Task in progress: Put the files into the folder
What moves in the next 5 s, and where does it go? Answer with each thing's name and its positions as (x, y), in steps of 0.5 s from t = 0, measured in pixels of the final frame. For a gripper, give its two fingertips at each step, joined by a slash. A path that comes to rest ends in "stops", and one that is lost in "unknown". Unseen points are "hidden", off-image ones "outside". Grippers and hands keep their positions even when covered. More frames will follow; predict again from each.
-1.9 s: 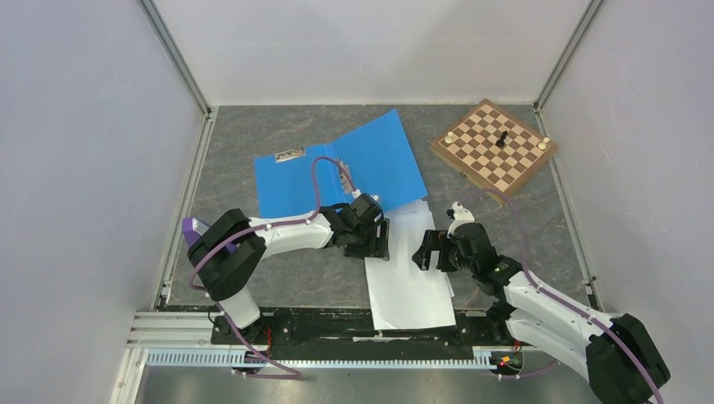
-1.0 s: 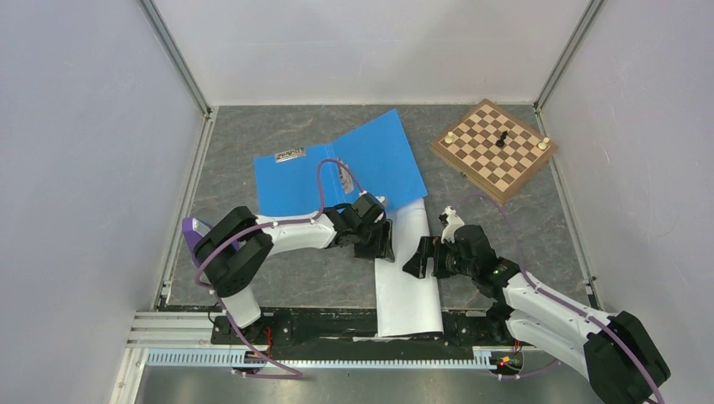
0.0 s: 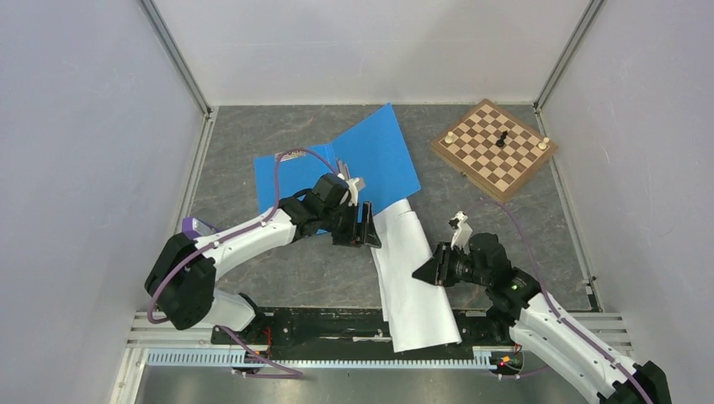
stack of white paper sheets: (412, 278) (406, 272) (392, 243) (380, 195) (374, 187) (373, 179) (373, 175) (377, 165) (409, 143) (413, 154) (405, 172)
robot's left gripper: (362, 245)/(380, 245) (353, 223)/(371, 220) (344, 193)/(357, 192) (329, 156)/(334, 156) (333, 156)/(327, 158) (348, 172)/(347, 171) (359, 180)/(360, 179) (364, 166)/(364, 166) (410, 142)/(410, 142) (394, 159)/(394, 159) (383, 183)/(383, 183)
robot's right gripper: (412, 275)/(417, 275) (410, 270)/(414, 270) (397, 242)/(399, 242) (389, 195)/(390, 195) (386, 186)/(387, 186) (384, 178)/(385, 178) (386, 176)/(388, 176) (393, 168)/(409, 167) (454, 119)/(450, 129) (422, 144)/(420, 153) (410, 182)/(409, 186)

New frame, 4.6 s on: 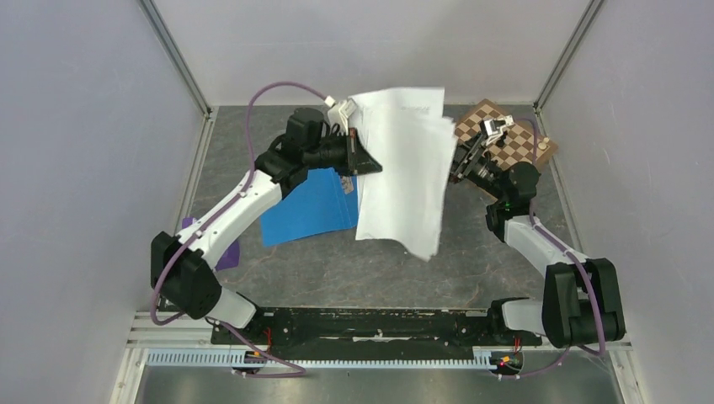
stack of white paper sheets: (403, 169) (406, 173) (408, 177) (411, 179) (413, 180) (410, 195) (405, 214) (402, 209) (403, 212) (406, 222) (405, 225)
robot's left gripper: (382, 168)/(382, 168) (384, 187)/(384, 187) (387, 186)/(387, 186) (386, 183)/(386, 183) (387, 180)/(387, 180) (387, 202)/(387, 202) (380, 220)/(380, 220) (381, 212)/(381, 212) (385, 218)/(385, 218) (383, 235)/(383, 236) (376, 236)/(378, 239)
robot's right gripper: (423, 152)/(420, 159) (411, 189)/(409, 192) (429, 196)/(418, 201) (450, 186)/(430, 183) (457, 186)/(436, 174) (426, 183)/(435, 169) (420, 217)/(432, 202) (415, 218)/(427, 203) (410, 208)/(423, 193) (414, 215)/(428, 199) (412, 219)/(426, 203)

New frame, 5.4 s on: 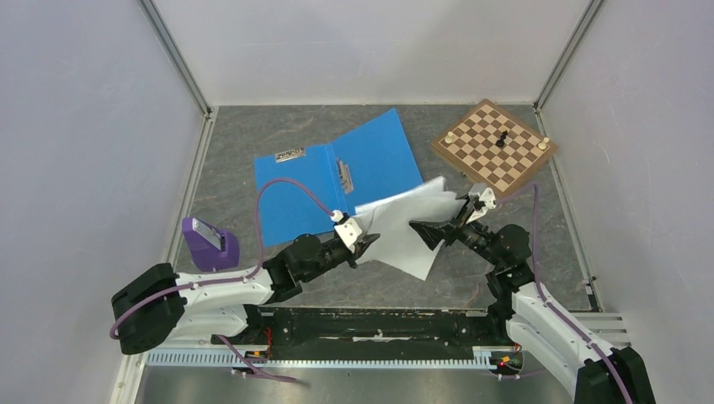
stack of white paper sheets: (408, 224) (407, 218) (404, 213) (397, 214) (394, 212) (394, 213) (394, 213) (394, 209) (393, 184) (383, 176) (382, 182)
robot's left gripper: (379, 233)/(379, 233) (384, 225)/(384, 225) (380, 225)/(382, 228) (375, 224)/(380, 230) (376, 224)/(381, 230) (377, 228)/(379, 230) (378, 229)/(380, 231) (379, 230)/(379, 230) (379, 203)/(379, 203) (364, 196)/(364, 196) (363, 200)/(363, 200)
robot's right gripper: (410, 221)/(425, 203) (408, 206)/(430, 186) (406, 206)/(427, 185) (400, 211)/(418, 189) (399, 210)/(419, 189) (401, 206)/(423, 188) (398, 213)/(419, 194) (398, 212)/(420, 194) (404, 191)/(427, 167) (415, 186)/(421, 150) (417, 188)/(409, 162)

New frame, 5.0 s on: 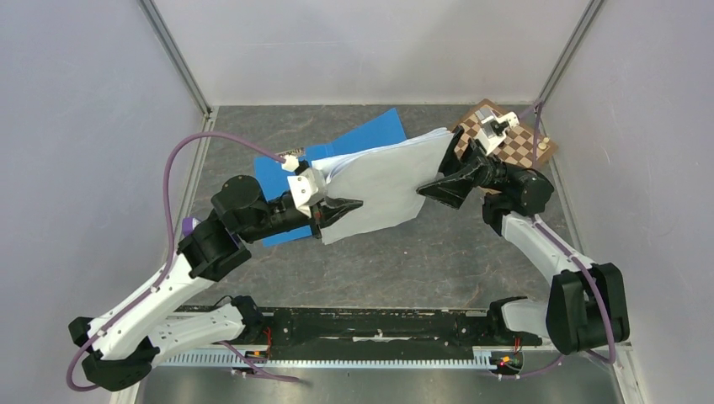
stack of white paper sheets: (382, 183) (382, 173) (384, 165) (389, 159) (394, 153) (433, 156) (433, 153) (432, 153) (429, 155) (420, 161) (418, 184)
blue folder: (339, 180) (339, 180) (339, 180) (339, 180) (339, 180) (340, 181) (342, 183) (342, 183) (341, 182) (347, 201) (354, 226)
robot's left gripper: (363, 201)/(363, 201) (363, 184)/(363, 184) (360, 185)/(360, 185) (367, 188)/(367, 188) (352, 158)/(367, 167) (337, 163)/(347, 161) (336, 172)/(343, 170) (344, 170)/(349, 169) (345, 171)/(349, 170) (352, 188)/(353, 188) (361, 226)/(362, 226)
robot's right gripper: (418, 188)/(409, 161) (408, 208)/(395, 184) (407, 205)/(401, 187) (396, 185)/(396, 179) (411, 160)/(412, 159) (435, 163)/(435, 163) (436, 158)/(436, 158) (435, 160)/(435, 160) (434, 160)/(434, 160) (423, 166)/(423, 166) (416, 202)/(416, 202)

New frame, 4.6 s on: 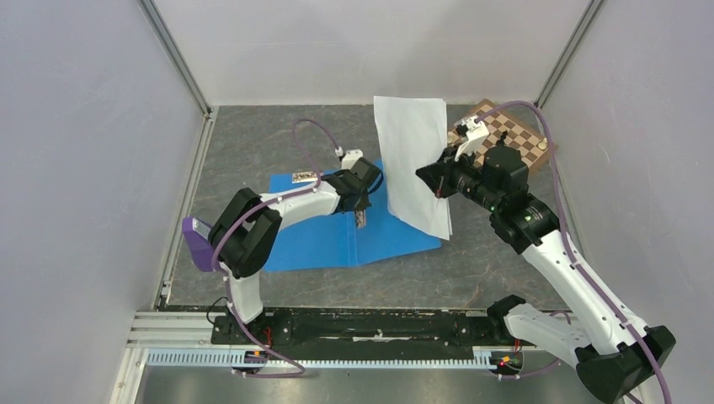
stack of white paper sheets: (415, 165) (419, 191) (422, 217) (413, 221) (398, 230) (392, 236) (396, 237) (399, 238) stops
blue folder: (351, 218) (354, 229) (357, 240) stops
robot's left gripper: (358, 203)/(359, 203) (363, 226)/(364, 226) (356, 222)/(357, 222) (345, 240)/(345, 240) (328, 225)/(328, 225) (330, 231)/(330, 231) (333, 235)/(333, 235) (334, 235)/(334, 235) (339, 231)/(339, 231) (350, 229)/(350, 229) (353, 231)/(353, 231)
robot's right gripper: (418, 170)/(418, 170) (421, 220)/(421, 220) (438, 228)/(438, 227) (414, 190)/(414, 190) (389, 198)/(389, 198) (415, 238)/(416, 238) (420, 238)/(421, 238) (414, 237)/(414, 237) (414, 236)/(415, 236) (409, 231)/(419, 228) (404, 233)/(427, 227)

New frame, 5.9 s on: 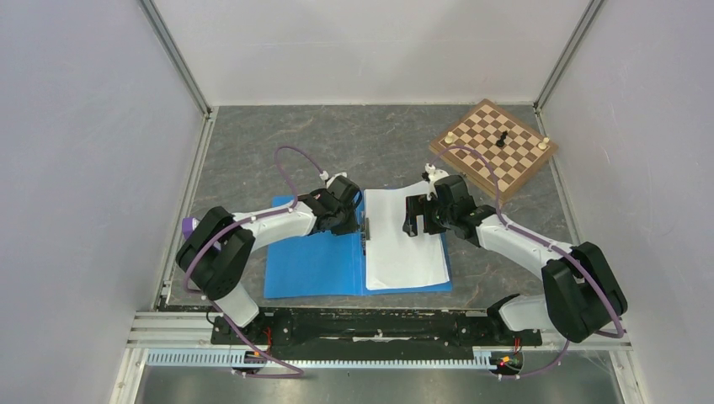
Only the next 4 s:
robot's left gripper: (356, 229)/(356, 229) (357, 230)/(357, 230) (357, 229)/(357, 229) (357, 229)/(357, 229) (358, 228)/(358, 228) (347, 205)/(347, 205) (330, 203)/(330, 203) (330, 205)/(330, 205) (335, 211)/(335, 211)
robot's right gripper: (404, 228)/(430, 223) (410, 229)/(438, 224) (410, 224)/(439, 219) (413, 223)/(442, 219) (419, 220)/(448, 216) (376, 225)/(389, 221) (366, 227)/(375, 225) (367, 228)/(371, 227) (367, 230)/(370, 229)

